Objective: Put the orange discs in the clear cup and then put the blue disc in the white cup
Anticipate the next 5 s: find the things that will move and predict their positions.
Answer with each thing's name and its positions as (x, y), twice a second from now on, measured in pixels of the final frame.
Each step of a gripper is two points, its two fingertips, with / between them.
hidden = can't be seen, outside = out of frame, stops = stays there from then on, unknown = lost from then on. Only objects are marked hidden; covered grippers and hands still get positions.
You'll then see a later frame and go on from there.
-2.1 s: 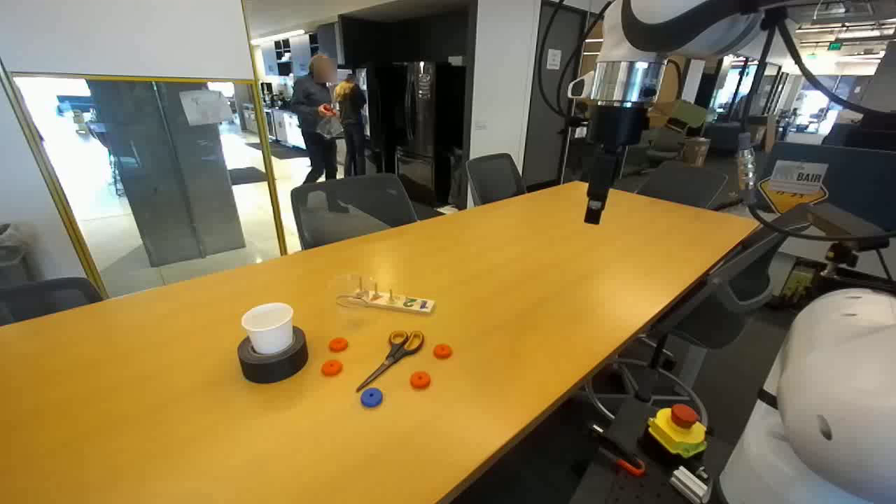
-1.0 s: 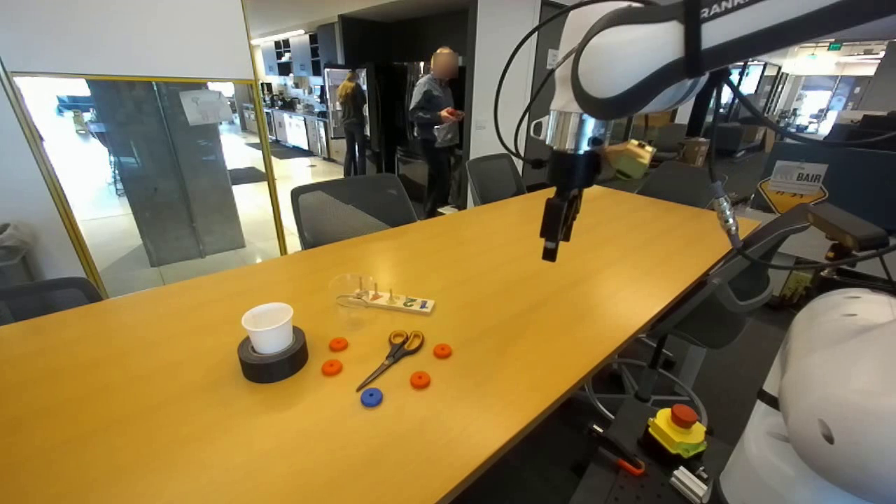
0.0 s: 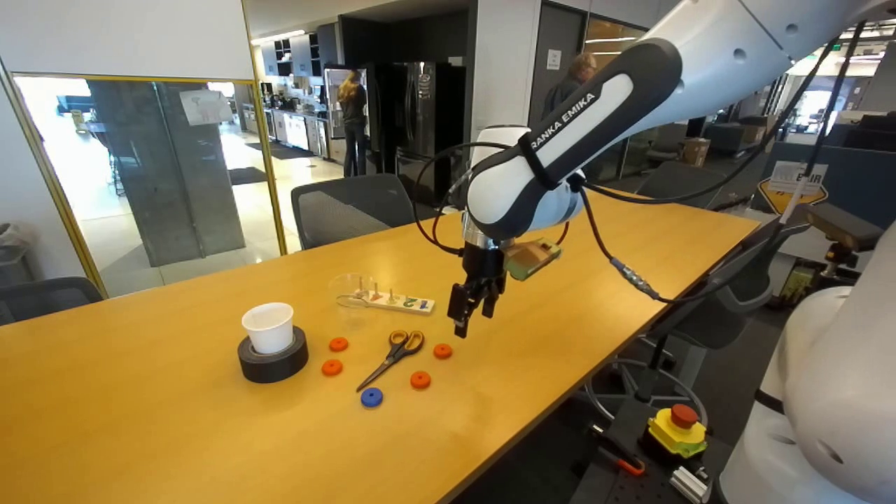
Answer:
orange disc: (442, 351) (442, 351) (442, 351) (442, 351) (442, 351) (443, 351) (444, 346) (436, 324) (401, 290) (368, 260) (358, 267)
gripper: (486, 316)/(462, 335) (473, 331)/(447, 349) (462, 338)/(432, 355) (462, 343)/(430, 359) (462, 340)/(429, 355) (460, 342)/(430, 356) (452, 347)/(438, 354) (445, 321)/(431, 327) (413, 257)/(398, 262) (375, 259)/(360, 264) (367, 266)/(353, 272)

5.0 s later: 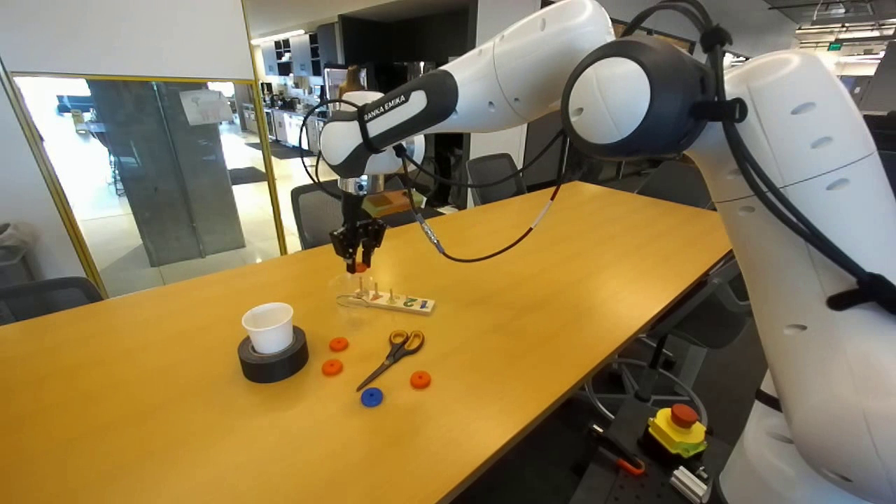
orange disc: (358, 267) (357, 285) (357, 318) stops
gripper: (367, 266)/(353, 272) (363, 268)/(350, 273) (367, 265)/(340, 276) (361, 261)/(329, 272) (362, 282)/(318, 290) (369, 314)/(326, 320) (368, 327)/(326, 331) (360, 333)/(317, 338) (362, 338)/(320, 344) (365, 341)/(323, 346) (358, 343)/(334, 346)

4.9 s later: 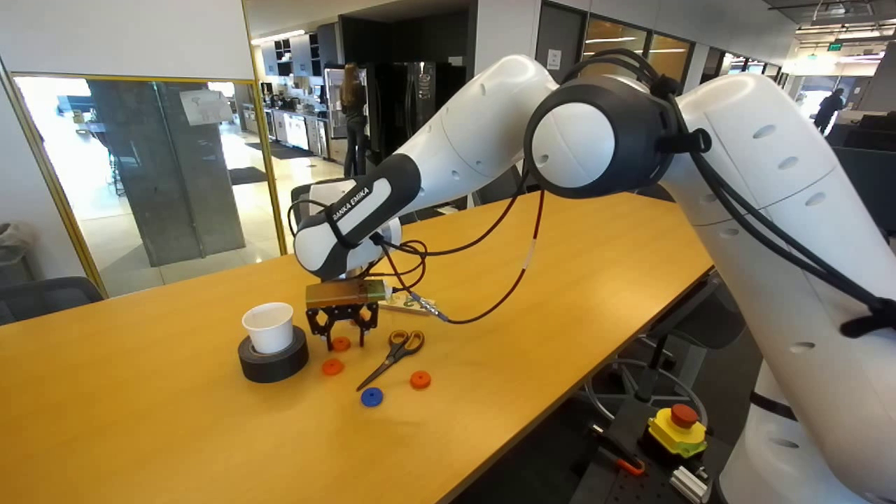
orange disc: (340, 344) (339, 319) (337, 294) (337, 271) (355, 284) (357, 314) stops
gripper: (361, 343)/(332, 347) (354, 341)/(335, 344) (329, 301)/(309, 306) (349, 269)/(332, 274) (364, 279)/(348, 285) (367, 274)/(343, 284) (360, 269)/(324, 284) (342, 304)/(303, 327) (346, 338)/(308, 361) (349, 349)/(312, 370) (350, 350)/(313, 371)

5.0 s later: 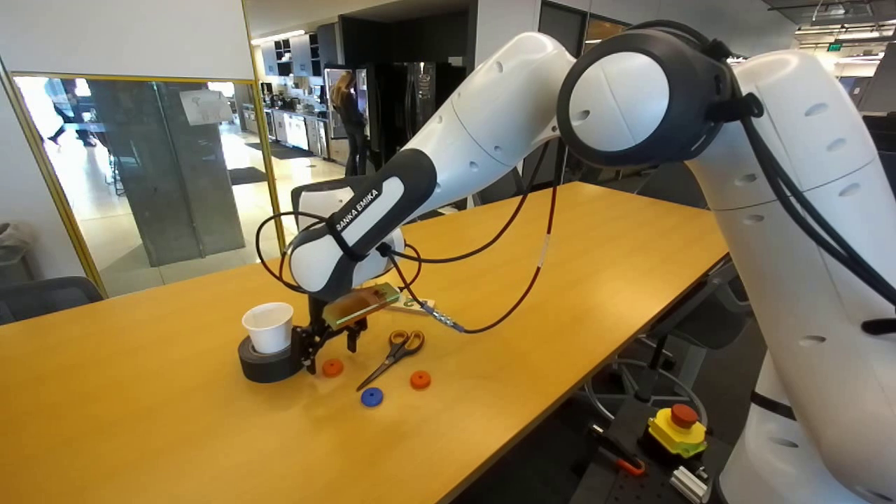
orange disc: (332, 367) (332, 367) (337, 365) (331, 325) (340, 274) (352, 273) (356, 287) (356, 308) stops
gripper: (350, 350)/(313, 371) (348, 356)/(318, 373) (346, 360)/(329, 369) (337, 324)/(321, 334) (349, 262)/(334, 268) (361, 272)/(347, 279) (363, 275)/(348, 282) (372, 260)/(342, 274) (403, 262)/(369, 279) (435, 307)/(401, 329) (444, 344)/(409, 366)

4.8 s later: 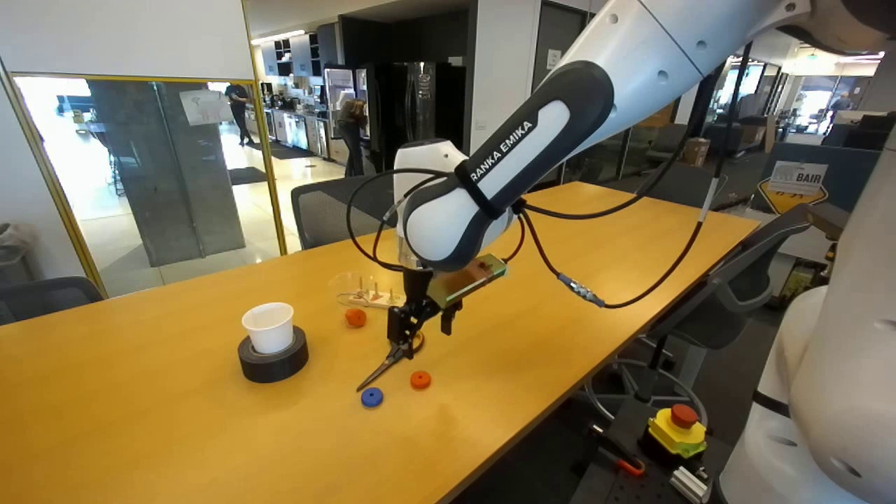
orange disc: (420, 379) (420, 379) (420, 379) (420, 379) (420, 379) (420, 379) (420, 370) (414, 336) (389, 279) (371, 280) (362, 295)
gripper: (444, 333)/(409, 355) (442, 353)/(407, 373) (447, 361)/(412, 380) (441, 360)/(405, 378) (439, 364)/(403, 383) (437, 368)/(402, 386) (427, 373)/(411, 382) (423, 333)/(407, 340) (397, 276)/(381, 281) (376, 274)/(361, 280) (365, 272)/(350, 278)

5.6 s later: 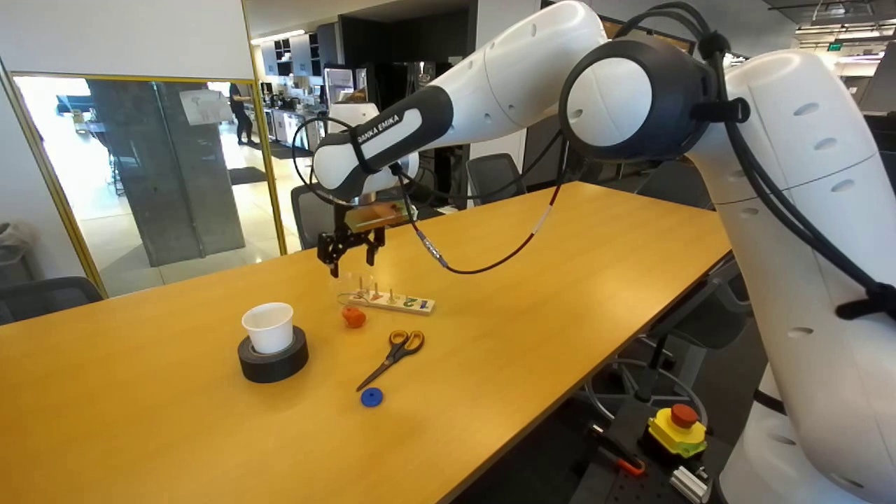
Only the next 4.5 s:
blue disc: (371, 398) (371, 398) (371, 398) (371, 398) (371, 398) (371, 398) (371, 398) (371, 398) (377, 393) (378, 356)
gripper: (369, 264)/(338, 276) (375, 275)/(339, 290) (388, 324)/(349, 346) (396, 357)/(357, 379) (395, 369)/(355, 391) (394, 379)/(354, 404) (393, 383)/(354, 408) (389, 384)/(350, 408) (385, 386)/(365, 398) (395, 359)/(378, 370)

